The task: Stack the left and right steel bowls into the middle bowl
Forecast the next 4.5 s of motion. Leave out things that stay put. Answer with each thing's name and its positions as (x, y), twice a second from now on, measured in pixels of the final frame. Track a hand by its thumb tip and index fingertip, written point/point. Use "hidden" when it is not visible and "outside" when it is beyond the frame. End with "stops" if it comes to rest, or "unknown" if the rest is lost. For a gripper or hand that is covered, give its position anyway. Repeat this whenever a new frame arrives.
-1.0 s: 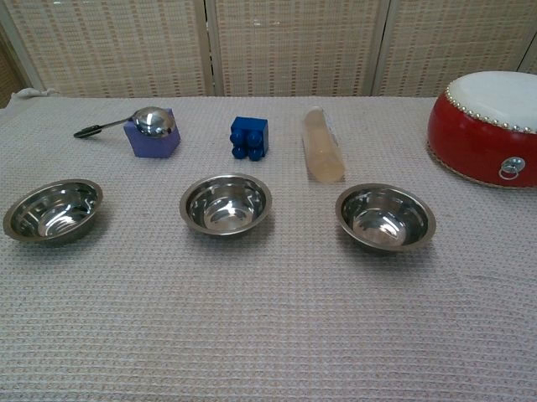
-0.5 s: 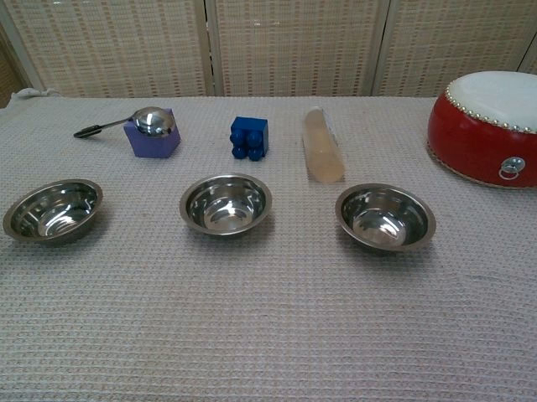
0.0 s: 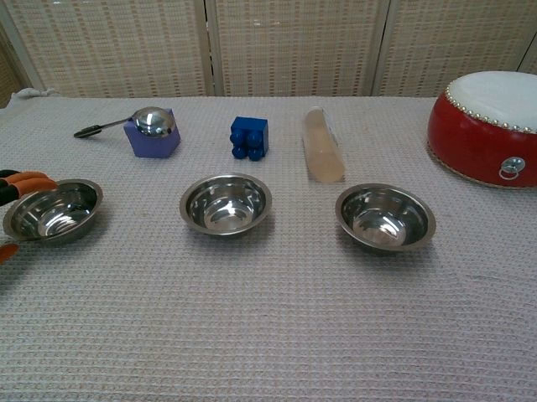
steel bowl: (54, 212) (57, 214) (112, 164) (206, 179) (221, 202) (224, 206) stops
steel bowl: (385, 219) (385, 219) (385, 219) (385, 219) (385, 219) (385, 219) (388, 214) (311, 155) (239, 195) (224, 203)
left robot hand: (17, 246)/(56, 185) (36, 244)/(38, 234) (91, 195)/(93, 186) (175, 206)/(185, 190) (162, 224)/(202, 167) (0, 224)/(29, 152) outside outside outside outside
right robot hand: outside outside outside outside outside (448, 274)/(401, 197) (398, 251)/(399, 241) (323, 193)/(325, 184) (251, 203)/(220, 151) (389, 198)/(347, 105)

